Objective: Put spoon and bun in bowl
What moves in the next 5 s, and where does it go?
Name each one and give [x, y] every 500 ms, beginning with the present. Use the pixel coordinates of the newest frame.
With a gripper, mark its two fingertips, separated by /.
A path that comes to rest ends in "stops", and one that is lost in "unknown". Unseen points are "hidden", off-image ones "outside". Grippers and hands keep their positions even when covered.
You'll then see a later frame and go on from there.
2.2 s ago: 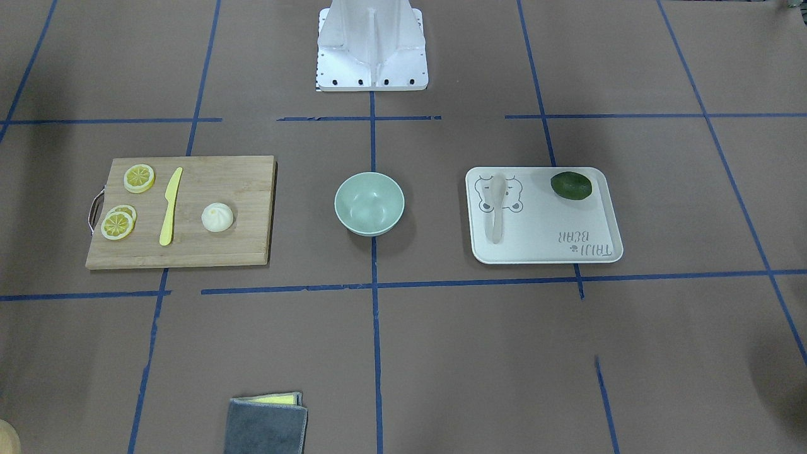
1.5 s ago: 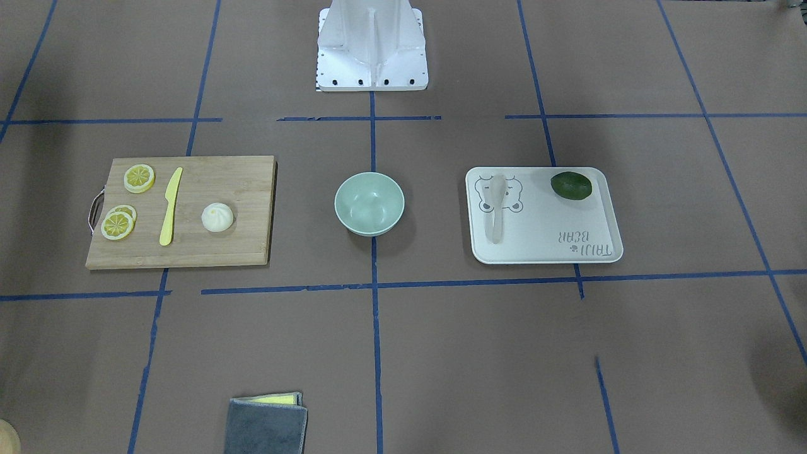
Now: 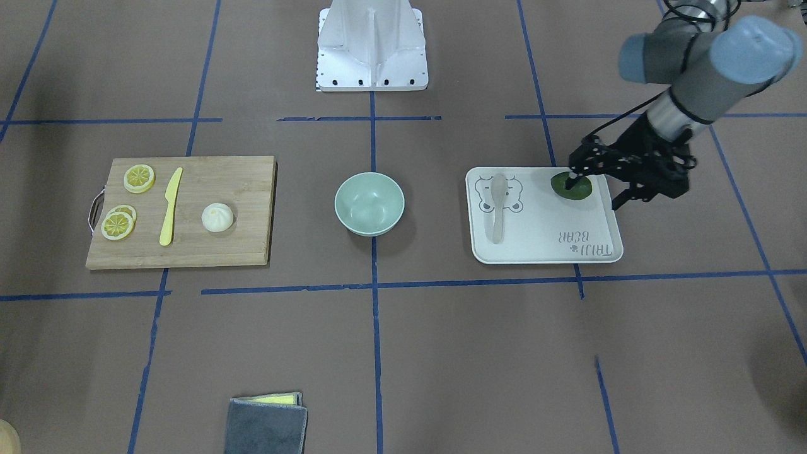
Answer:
white spoon: [497, 207] [497, 207] [497, 207] [496, 207] [482, 206] [468, 206] [427, 208] [376, 211] [362, 214] stops
robot's left gripper: [612, 206]/[569, 187] [542, 219]/[500, 206] [531, 228]/[489, 217] [517, 228]/[485, 219] [502, 225]/[498, 224] [480, 218]/[477, 217] [403, 211]/[399, 210] [360, 220]/[357, 219] [370, 229]/[361, 226] [426, 240]/[391, 231] [479, 239]/[446, 230]
robot's right gripper: outside outside outside outside outside outside outside [45, 135]/[0, 149] [116, 146]/[72, 156] [207, 167]/[162, 171] [238, 195]/[194, 196]

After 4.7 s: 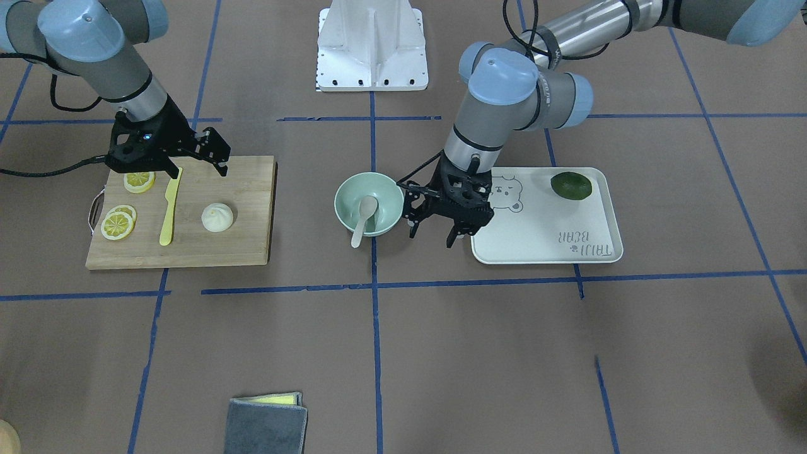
round white bun: [217, 217] [217, 217] [217, 217] [220, 216] [255, 203] [307, 193] [360, 184] [366, 188] [365, 193] stops
robot's left gripper: [448, 244]/[414, 235] [484, 236]/[451, 227] [485, 234]/[453, 226] [486, 235]/[453, 226] [507, 234]/[474, 224] [568, 220]/[533, 210] [584, 220]/[548, 210] [617, 220]/[577, 210] [747, 207]/[689, 192] outside outside
robot's right gripper: [224, 175]/[179, 177] [240, 204]/[197, 204] [240, 211]/[200, 211] [228, 214]/[208, 214] [252, 201]/[246, 201] [334, 173]/[330, 173] [368, 176]/[363, 177] [377, 185]/[354, 186] [308, 183]/[263, 183] [125, 184]/[73, 186] outside

